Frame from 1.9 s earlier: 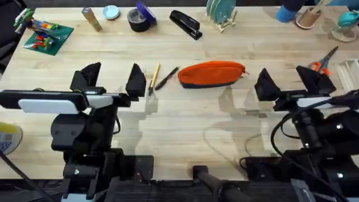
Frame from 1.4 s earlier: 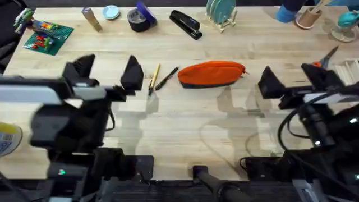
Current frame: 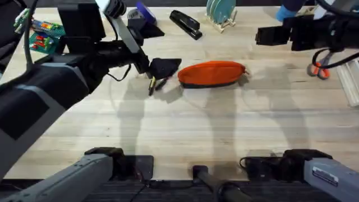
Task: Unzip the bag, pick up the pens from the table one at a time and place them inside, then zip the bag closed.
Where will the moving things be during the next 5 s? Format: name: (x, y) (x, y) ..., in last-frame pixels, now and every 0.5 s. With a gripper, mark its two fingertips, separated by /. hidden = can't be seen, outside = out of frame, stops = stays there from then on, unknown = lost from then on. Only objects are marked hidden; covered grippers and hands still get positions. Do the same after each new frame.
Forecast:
robot's left gripper: (164, 35)/(180, 57) (168, 44)/(179, 69) (176, 52)/(184, 76) (184, 60)/(189, 78) (188, 69)/(188, 69) stops
robot's right gripper: (259, 36)/(288, 33) (259, 36)/(288, 33) (259, 36)/(288, 32) (259, 36)/(288, 32) (259, 38)/(288, 34) (258, 59)/(285, 50) (287, 38)/(315, 27) (298, 42)/(327, 17) (283, 57)/(299, 30) (264, 70)/(270, 50) (263, 71)/(269, 50)

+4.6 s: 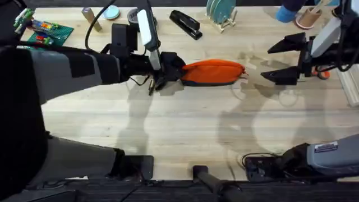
robot's right gripper: (263, 72)/(269, 51) (263, 71)/(269, 50) (251, 73)/(255, 52) (246, 77)/(248, 55) (243, 77)/(244, 57) (243, 72)/(243, 61) (243, 67)/(243, 66) (243, 67)/(243, 67) (243, 66)/(243, 66) (245, 57)/(245, 57) (247, 53)/(247, 52)

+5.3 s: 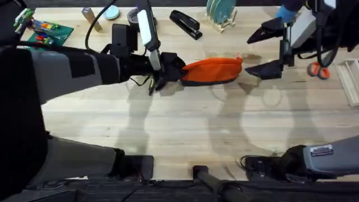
robot's right gripper: (246, 68)/(248, 43) (246, 58)/(251, 36) (250, 25)/(258, 27) (250, 22)/(262, 35) (238, 35)/(258, 48) (232, 45)/(253, 58) (227, 50)/(248, 62) (230, 52)/(246, 62) (237, 56)/(241, 59) (241, 57)/(241, 57) (241, 53)/(241, 53)

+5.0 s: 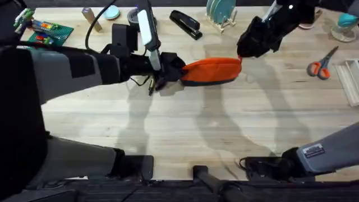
robot's right gripper: (241, 53)/(241, 53) (240, 48)/(240, 48) (239, 47)/(239, 47) (234, 46)/(234, 46) (218, 45)/(218, 45) (214, 44)/(214, 44) (206, 39)/(207, 39) (197, 36)/(197, 36) (191, 35)/(191, 35) (197, 21)/(212, 22) (205, 32)/(227, 22)

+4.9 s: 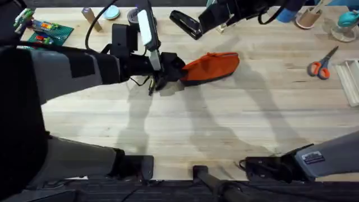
robot's right gripper: (203, 30)/(226, 22) (211, 46)/(227, 28) (208, 54)/(220, 36) (206, 62)/(217, 46) (205, 63)/(216, 49) (205, 61)/(212, 52) (206, 62)/(212, 55) (210, 59)/(211, 56) (211, 56)/(211, 56) (210, 52)/(210, 52) (208, 53)/(208, 53)

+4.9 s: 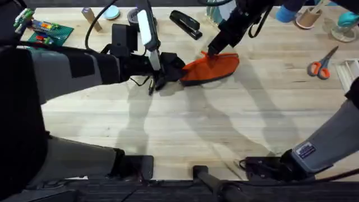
robot's left gripper: (187, 69)/(188, 69) (188, 69)/(188, 69) (188, 69)/(188, 69) (188, 69)/(188, 69) (188, 69)/(188, 69) (185, 58)/(190, 80) (176, 54)/(184, 78) (169, 46)/(181, 73) stops
robot's right gripper: (209, 54)/(209, 54) (203, 55)/(203, 55) (188, 59)/(188, 59) (179, 62)/(179, 62) (183, 46)/(190, 38) (180, 48)/(193, 35) (188, 45)/(204, 32) (200, 34)/(218, 16) (214, 41)/(222, 15) (223, 47)/(227, 25) (229, 35)/(229, 35)

